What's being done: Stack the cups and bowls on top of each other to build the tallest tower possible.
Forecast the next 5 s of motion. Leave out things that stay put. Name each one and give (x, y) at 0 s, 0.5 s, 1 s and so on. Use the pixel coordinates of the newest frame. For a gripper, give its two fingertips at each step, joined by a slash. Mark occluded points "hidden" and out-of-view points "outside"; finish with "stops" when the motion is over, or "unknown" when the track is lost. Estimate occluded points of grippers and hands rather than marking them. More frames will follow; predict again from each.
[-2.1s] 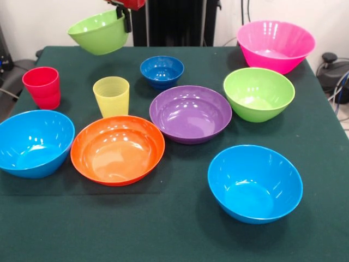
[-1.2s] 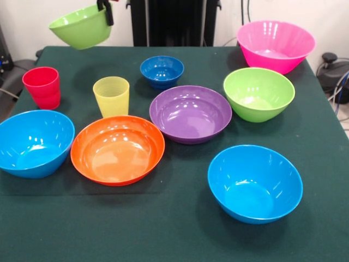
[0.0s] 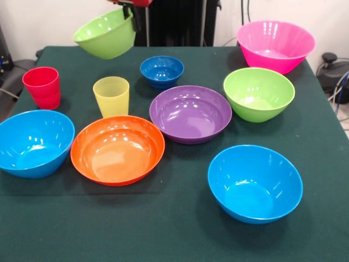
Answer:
light green bowl: (106, 33) (113, 33) (114, 32) (115, 36) (119, 41) (123, 40) (128, 41) (136, 44) (146, 47) (148, 49) (148, 49)
gripper: (132, 30)/(132, 30) (141, 30)/(141, 30) (143, 29)/(143, 29) (145, 31)/(145, 31) (151, 37)/(151, 37) (157, 35)/(157, 35) (160, 36)/(160, 36) (169, 38)/(169, 38) (179, 41)/(179, 41) (183, 44)/(183, 44) (183, 45)/(183, 45)

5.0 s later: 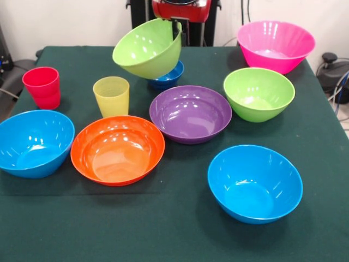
light green bowl: (148, 49) (146, 45) (146, 43) (148, 41) (150, 44) (153, 52) (155, 49) (156, 46) (156, 44) (151, 43) (149, 42)
gripper: (183, 45)/(183, 45) (181, 41)/(181, 41) (180, 38)/(180, 38) (183, 37)/(183, 37) (185, 41)/(185, 41) (187, 48)/(187, 48) (187, 46)/(187, 46) (189, 44)/(189, 44) (189, 42)/(189, 42) (182, 42)/(182, 42) (181, 41)/(181, 41)

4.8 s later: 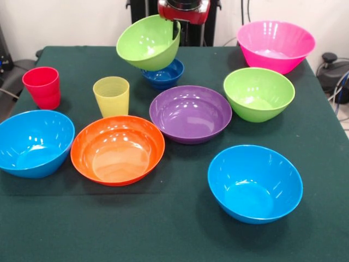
light green bowl: (149, 43) (149, 42) (149, 46) (150, 49) (152, 49) (152, 48) (151, 49) (151, 50) (151, 52) (157, 55) (159, 56)
gripper: (181, 41)/(181, 41) (182, 41)/(182, 41) (182, 45)/(182, 45) (182, 48)/(182, 48) (184, 48)/(184, 48) (183, 48)/(183, 48) (182, 48)/(182, 48) (182, 49)/(182, 49) (181, 52)/(181, 52) (190, 56)/(173, 52) (194, 56)/(177, 53)

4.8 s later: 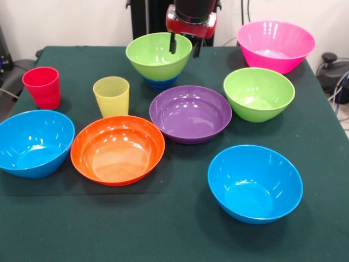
gripper: (194, 56)/(177, 53) (194, 57)/(177, 54) (196, 56)/(179, 52) (198, 49)/(180, 45) (196, 48)/(178, 43) (193, 60)/(174, 55) (202, 68)/(182, 63) (205, 71)/(184, 66) (204, 92)/(184, 86) (201, 116)/(181, 110) (201, 119)/(181, 113)

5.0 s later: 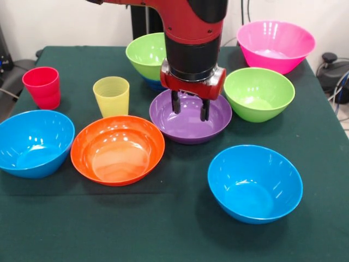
gripper: (201, 119)/(181, 113) (198, 121)/(178, 114) (187, 125)/(167, 117) (185, 128)/(165, 119) (188, 131)/(170, 121) (186, 139)/(168, 127) (178, 139)/(161, 127) (177, 138)/(161, 125) (177, 137)/(160, 124) (191, 137)/(176, 123) (204, 139)/(190, 123)

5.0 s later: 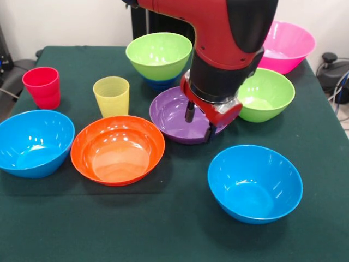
shallow purple bowl: (190, 115) (190, 115) (190, 115) (190, 114) (190, 112) (189, 110) (189, 109) (187, 113) (184, 117) (180, 118) (166, 110)
shallow orange bowl: (117, 151) (117, 151) (117, 151) (117, 151) (117, 151) (117, 151) (117, 151) (115, 152) (112, 155) (109, 159) (104, 163)
large bright blue bowl: (31, 144) (31, 144) (31, 144) (31, 144) (31, 144) (31, 144) (31, 144) (29, 144) (27, 145) (25, 145) (22, 146)
yellow cup: (112, 99) (112, 99) (112, 99) (112, 99) (112, 99) (112, 99) (112, 99) (112, 99) (112, 99) (112, 99) (99, 101)
gripper: (204, 139)/(190, 124) (197, 140)/(184, 125) (192, 141)/(180, 126) (186, 141)/(174, 126) (187, 140)/(177, 124) (189, 139)/(181, 122) (185, 142)/(178, 126) (170, 151)/(163, 134) (163, 152)/(156, 136) (160, 153)/(153, 136) (153, 146)/(151, 142)

